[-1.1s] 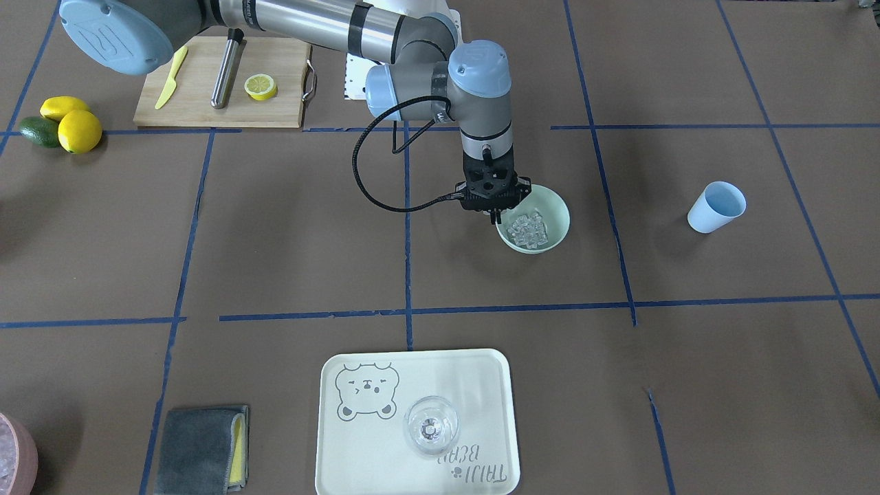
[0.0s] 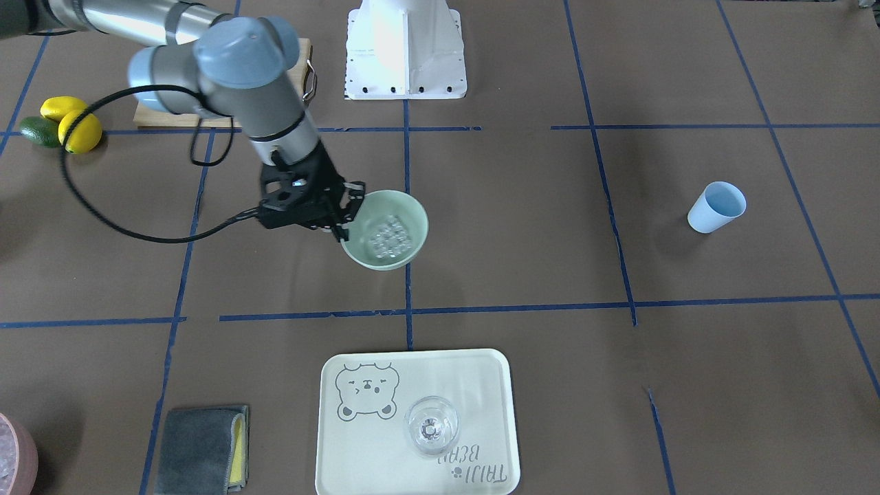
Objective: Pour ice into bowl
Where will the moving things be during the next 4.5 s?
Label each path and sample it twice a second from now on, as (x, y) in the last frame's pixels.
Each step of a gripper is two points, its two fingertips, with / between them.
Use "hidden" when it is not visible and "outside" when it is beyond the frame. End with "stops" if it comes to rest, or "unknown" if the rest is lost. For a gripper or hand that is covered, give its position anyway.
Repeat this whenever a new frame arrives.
green bowl with ice: (384, 230) (248, 229) (112, 228) (105, 223) (98, 218) stops
robot's right gripper: (338, 241)/(335, 242) (162, 254)/(160, 254) (77, 242)/(75, 242) (63, 233)/(60, 234) (27, 231)/outside outside outside outside stops

